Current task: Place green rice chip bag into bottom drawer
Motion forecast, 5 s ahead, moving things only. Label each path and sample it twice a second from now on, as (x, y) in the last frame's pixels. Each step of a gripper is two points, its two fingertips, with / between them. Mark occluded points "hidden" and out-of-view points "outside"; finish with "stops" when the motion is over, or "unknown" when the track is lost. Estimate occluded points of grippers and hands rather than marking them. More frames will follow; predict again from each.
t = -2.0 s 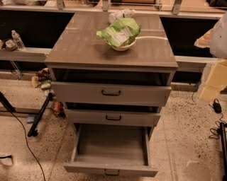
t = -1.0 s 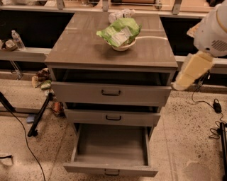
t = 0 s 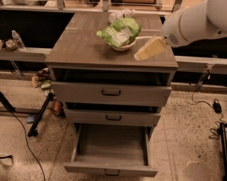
robot gripper: (137, 58)/(166, 17) (132, 57)/(160, 14) (126, 56)/(154, 11) (122, 56)/(148, 10) (117, 57)/(144, 14) (111, 57)/(137, 17) (106, 55)/(133, 18) (103, 54)/(127, 20) (102, 52)/(123, 23) (104, 44)/(117, 29) (106, 41)/(113, 33)

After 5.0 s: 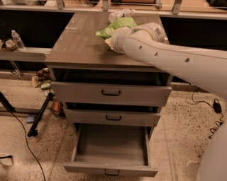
green rice chip bag: (119, 31) (115, 29) (116, 28) (118, 26) (127, 26) (134, 28) (133, 28) (133, 29) stops
white paper bowl: (121, 41) (120, 40) (119, 39) (120, 37) (123, 35) (126, 35) stops
robot gripper: (106, 41)/(113, 33) (105, 41)/(110, 35) (107, 37)/(111, 32) (110, 30)/(113, 26) (117, 19)/(121, 15) (125, 14)/(128, 10) (131, 17)/(133, 13) (123, 25)/(132, 18) (109, 31)/(134, 15) (106, 34)/(144, 12) (111, 30)/(149, 11)

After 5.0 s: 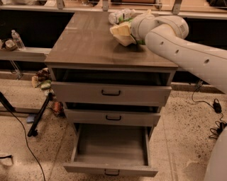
green rice chip bag: (133, 30) (136, 30) (140, 30) (140, 30) (140, 30) (139, 30) (140, 30) (140, 30) stops
white paper bowl: (125, 35) (126, 34) (130, 31) (130, 31) (129, 31) (128, 31) stops
robot gripper: (111, 30)/(149, 11) (117, 25)/(140, 14) (125, 20)/(134, 15) (126, 19)/(134, 14) (120, 21)/(139, 11) (117, 22)/(142, 11) (121, 19)/(139, 11) (124, 19)/(136, 12) (125, 20)/(135, 14) (125, 23)/(137, 16) (125, 25)/(139, 17)

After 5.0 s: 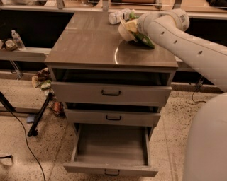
green rice chip bag: (142, 31) (141, 31) (141, 31) (141, 31) (140, 31) (139, 31) (138, 31) (143, 30) (150, 29) (150, 33) (149, 42)
white paper bowl: (127, 30) (126, 30) (126, 30) (123, 32) (119, 34) (114, 37) (111, 38) stops
robot gripper: (125, 25)/(139, 17) (127, 28)/(139, 21) (128, 31)/(139, 24) (130, 34)/(139, 27) (132, 35)/(139, 29) (135, 34)/(139, 30) (138, 33)/(141, 29) (145, 33)/(148, 29) (156, 33)/(160, 29) (156, 37)/(159, 33) (156, 46)/(160, 42)

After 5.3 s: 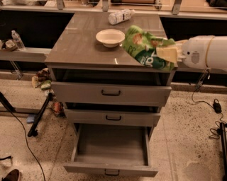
green rice chip bag: (149, 48) (148, 83) (145, 98) (137, 112) (113, 149) (103, 159) (103, 159) (106, 156) (104, 153) (103, 151) (103, 151)
robot gripper: (157, 52)/(161, 48) (159, 86)/(163, 81) (156, 102)/(160, 97) (148, 116)/(152, 111) (123, 151)/(127, 146) (113, 161)/(117, 155) (110, 161)/(114, 156) (111, 157)/(114, 153) (109, 155)/(112, 151) (108, 153)/(111, 149) (108, 153)/(111, 149)

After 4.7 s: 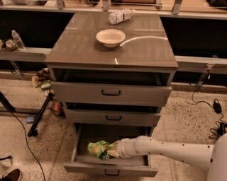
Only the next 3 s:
green rice chip bag: (103, 150) (104, 151) (106, 150) (107, 148) (109, 146) (112, 153) (113, 156)
robot gripper: (107, 152)/(110, 148) (108, 153)/(111, 149) (110, 152)/(112, 148) (110, 150)/(114, 145) (111, 148)/(116, 141) (107, 156)/(124, 137) (114, 156)/(133, 136)

